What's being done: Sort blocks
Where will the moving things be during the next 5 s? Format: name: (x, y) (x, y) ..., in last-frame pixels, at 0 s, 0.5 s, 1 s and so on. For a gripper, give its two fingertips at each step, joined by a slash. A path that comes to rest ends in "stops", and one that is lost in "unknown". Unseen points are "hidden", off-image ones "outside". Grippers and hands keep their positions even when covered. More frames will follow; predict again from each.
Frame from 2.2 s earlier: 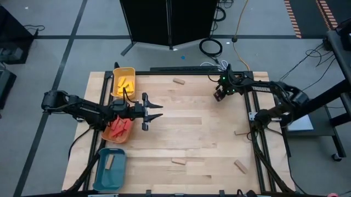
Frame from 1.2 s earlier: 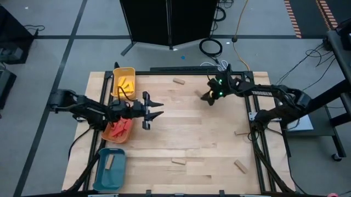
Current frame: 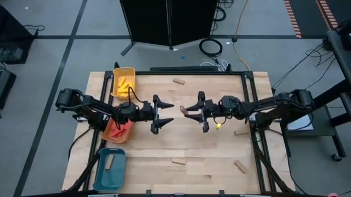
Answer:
plain wooden block: (184, 111) (182, 115) (181, 115) (180, 114) (178, 115) (166, 121) (149, 141) hidden hidden hidden hidden
robot's left gripper: (174, 106)/(174, 119) (178, 112)/(177, 125) (184, 108)/(185, 121) (184, 111)/(184, 118) (184, 114)/(184, 118) (171, 119)/(170, 123) (153, 140)/(151, 144) (133, 155)/(133, 158) (116, 168)/(117, 171) (115, 164)/(116, 168) (114, 162)/(116, 167)
robot's right gripper: (184, 114)/(184, 110) (182, 119)/(181, 114) (181, 118)/(181, 114) (181, 118)/(181, 114) (181, 118)/(181, 109) (182, 120)/(183, 109) (183, 121)/(183, 110) (183, 120)/(183, 110) (183, 122)/(183, 112) (184, 126)/(185, 116) (184, 126)/(185, 116)

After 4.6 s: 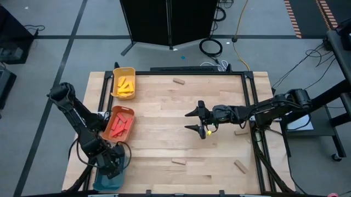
robot's left gripper: (115, 163)/(116, 168) (112, 161)/(114, 166) (133, 142)/(132, 149) (161, 127)/(159, 133) (167, 123)/(164, 130) stops
robot's right gripper: (184, 126)/(185, 116) (184, 126)/(185, 116) (186, 132)/(187, 122) (216, 150)/(220, 142) (236, 164)/(243, 157) (238, 168)/(244, 161) (236, 171)/(243, 164) (236, 170)/(243, 162) (238, 171)/(243, 165) (228, 162)/(228, 162) (234, 168)/(235, 166)

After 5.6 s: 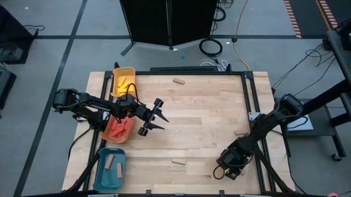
plain wooden block: (239, 170) (239, 170) (239, 170) (239, 170) (238, 170) (237, 170) hidden (196, 146) (182, 138) (171, 133) (163, 130)
robot's left gripper: (168, 122)/(165, 129) (168, 122)/(165, 129) (168, 121)/(165, 127) (168, 120)/(165, 127) (169, 120)/(166, 127) (169, 119)/(166, 126) (169, 119)/(166, 125) (166, 122)/(163, 128) (155, 126)/(150, 131) (159, 129)/(156, 136) (163, 130)/(159, 136)
robot's right gripper: (238, 176)/(242, 170) (241, 177)/(244, 171) (235, 174)/(239, 169) (234, 170)/(237, 165) (233, 171)/(236, 166) (234, 168)/(236, 165) (220, 161)/(222, 158) (195, 147)/(197, 143) (180, 141)/(181, 137) (170, 134)/(172, 130) (159, 132)/(161, 128)

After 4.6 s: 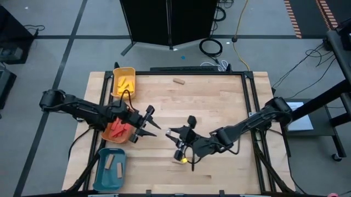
plain wooden block: (168, 132) (161, 129) (160, 126) (160, 126) (160, 127) (159, 127) (156, 122) (154, 115) hidden hidden (111, 163)
robot's left gripper: (160, 129)/(157, 136) (163, 129)/(160, 136) (163, 129)/(160, 135) (163, 129)/(161, 133) (163, 129)/(161, 132) (163, 129)/(161, 132) (160, 125)/(158, 128) (149, 115)/(149, 119) (133, 124)/(133, 127) (112, 148)/(112, 150) (106, 164)/(106, 167)
robot's right gripper: (167, 134)/(169, 130) (159, 131)/(161, 127) (158, 127)/(159, 123) (158, 127)/(159, 123) (157, 127)/(159, 122) (159, 129)/(163, 119) (164, 129)/(168, 119) (165, 133)/(168, 124) (166, 135)/(169, 126) (163, 128)/(166, 119) (162, 128)/(166, 119)

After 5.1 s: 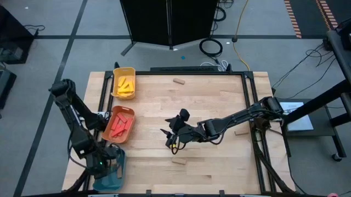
plain wooden block: (179, 161) (179, 161) (179, 161) hidden hidden hidden hidden (179, 161) (178, 160) (171, 151) (164, 139)
robot's left gripper: (106, 164)/(106, 167) (105, 162)/(103, 170) (112, 152)/(108, 160) (135, 149)/(132, 158) (137, 132)/(134, 141) (138, 125)/(136, 135) (142, 128)/(139, 137) (144, 124)/(141, 133) (144, 122)/(142, 131) (145, 122)/(142, 131) (153, 126)/(152, 129)
robot's right gripper: (161, 129)/(166, 120) (162, 134)/(166, 126) (162, 140)/(165, 131) (164, 150)/(166, 142) (167, 153)/(169, 144) (167, 157)/(169, 149) (172, 166)/(174, 157) (178, 163)/(180, 155) (181, 159)/(181, 156) (170, 156)/(170, 152) (166, 140)/(166, 136)

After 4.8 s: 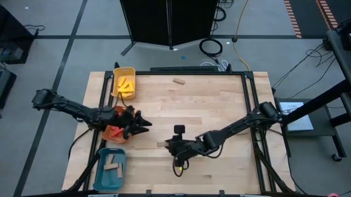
plain wooden block: (164, 144) (164, 133) (164, 127) (164, 122) (163, 121) (163, 121) (163, 123) (144, 132) (117, 147) hidden hidden
robot's left gripper: (151, 125)/(148, 131) (156, 124)/(156, 127) (160, 123)/(161, 126) (160, 121)/(161, 125) (160, 120)/(162, 122) (161, 121)/(161, 122) (161, 121)/(161, 122) (147, 126)/(148, 127) (111, 141)/(112, 143) (110, 165)/(110, 167) (109, 169)/(109, 174)
robot's right gripper: (166, 147)/(166, 143) (166, 133)/(166, 129) (167, 127)/(167, 123) (165, 123)/(166, 120) (165, 123)/(165, 119) (165, 123)/(165, 119) (165, 126)/(166, 118) (171, 136)/(171, 126) stops

